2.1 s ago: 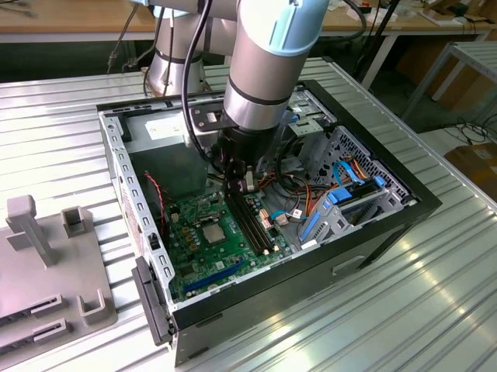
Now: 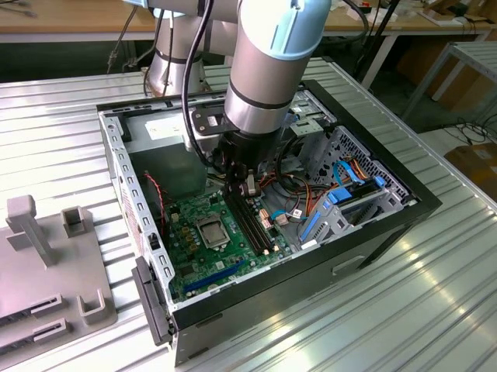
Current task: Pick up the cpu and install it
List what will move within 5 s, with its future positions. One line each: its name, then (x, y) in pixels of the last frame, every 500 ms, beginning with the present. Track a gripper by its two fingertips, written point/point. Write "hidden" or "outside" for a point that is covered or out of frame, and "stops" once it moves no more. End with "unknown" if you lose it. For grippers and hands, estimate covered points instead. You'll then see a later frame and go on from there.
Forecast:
gripper: (230, 193)/(230, 193) (230, 193)/(230, 193) (231, 189)/(231, 189) (229, 197)/(229, 197) (216, 205)/(216, 205) (216, 205)/(216, 206) (215, 206)/(215, 206) (215, 206)/(215, 206) (220, 205)/(220, 205) (235, 201)/(235, 201) (238, 198)/(238, 198)

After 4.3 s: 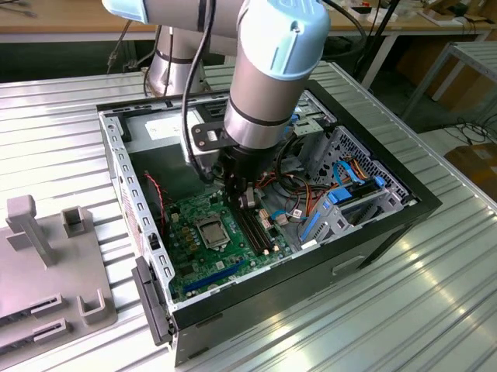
gripper: (231, 202)/(231, 202) (238, 200)/(238, 200) (237, 196)/(237, 196) (236, 193)/(236, 193) (234, 189)/(234, 189) (232, 185)/(232, 186) (230, 182)/(230, 182) (229, 181)/(229, 182) (228, 182)/(228, 182) (224, 183)/(224, 183) (223, 183)/(223, 183)

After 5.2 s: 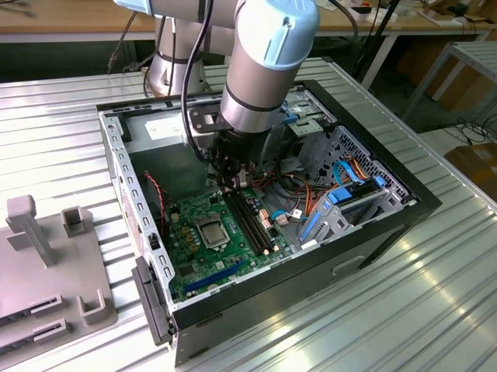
gripper: (223, 184)/(223, 184) (224, 186)/(224, 186) (224, 187)/(224, 188) (225, 190)/(225, 190) (226, 192)/(226, 192) (226, 193)/(227, 193) (227, 194)/(227, 194) stops

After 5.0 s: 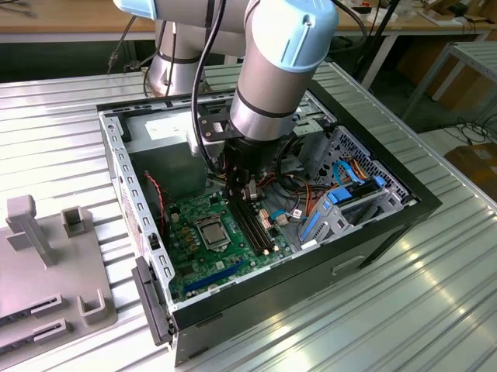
gripper: (230, 196)/(230, 196) (229, 197)/(229, 197) (229, 197)/(229, 197) (228, 197)/(228, 197) (227, 198)/(227, 198) (227, 199)/(227, 199) (226, 200)/(226, 200) (227, 202)/(227, 202) (227, 203)/(227, 203) (228, 205)/(228, 205) (229, 207)/(229, 207)

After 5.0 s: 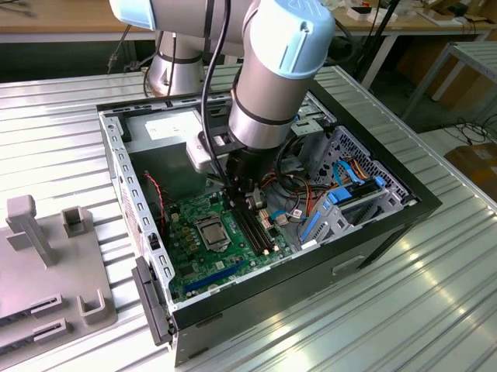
gripper: (229, 207)/(229, 207) (231, 210)/(231, 210) (232, 212)/(232, 212) (232, 213)/(232, 213) (233, 214)/(233, 214) (234, 216)/(234, 216) (235, 218)/(235, 218) (234, 219)/(234, 220) (235, 221)/(235, 222) stops

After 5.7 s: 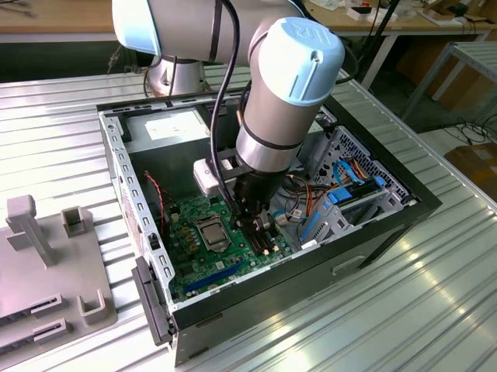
gripper: (235, 226)/(236, 226) (235, 227)/(235, 227) (235, 229)/(235, 229) (234, 231)/(235, 231) (234, 233)/(234, 233) (234, 234)/(235, 235) (237, 235)/(237, 235) stops

